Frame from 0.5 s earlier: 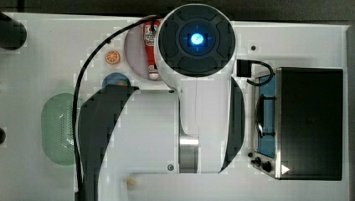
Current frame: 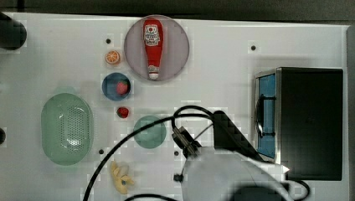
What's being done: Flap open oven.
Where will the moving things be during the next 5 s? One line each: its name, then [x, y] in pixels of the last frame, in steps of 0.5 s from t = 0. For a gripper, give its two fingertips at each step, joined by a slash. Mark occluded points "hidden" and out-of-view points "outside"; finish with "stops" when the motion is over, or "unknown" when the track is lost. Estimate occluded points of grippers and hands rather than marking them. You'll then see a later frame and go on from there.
blue oven door with black handle: [266, 115] [266, 115] [266, 115] [266, 115] [266, 115] [266, 115] [266, 115] [266, 115] [265, 115] [255, 115] [248, 115]
gripper: [214, 175]/[188, 141] [209, 160]/[193, 139] [209, 153]/[201, 143] [241, 144]/[230, 137] [265, 132]/[255, 128] [281, 124]/[271, 122] [278, 124]/[269, 123] [277, 122]/[268, 121] [273, 119]/[264, 119] [259, 116]/[251, 116] [234, 116]/[226, 116]

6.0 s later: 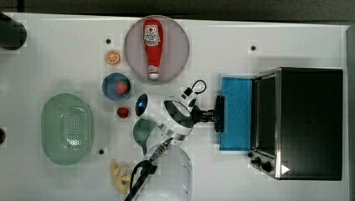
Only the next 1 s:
gripper: [217, 119]/[211, 120] [211, 118]/[205, 117] [189, 108]/[182, 102]

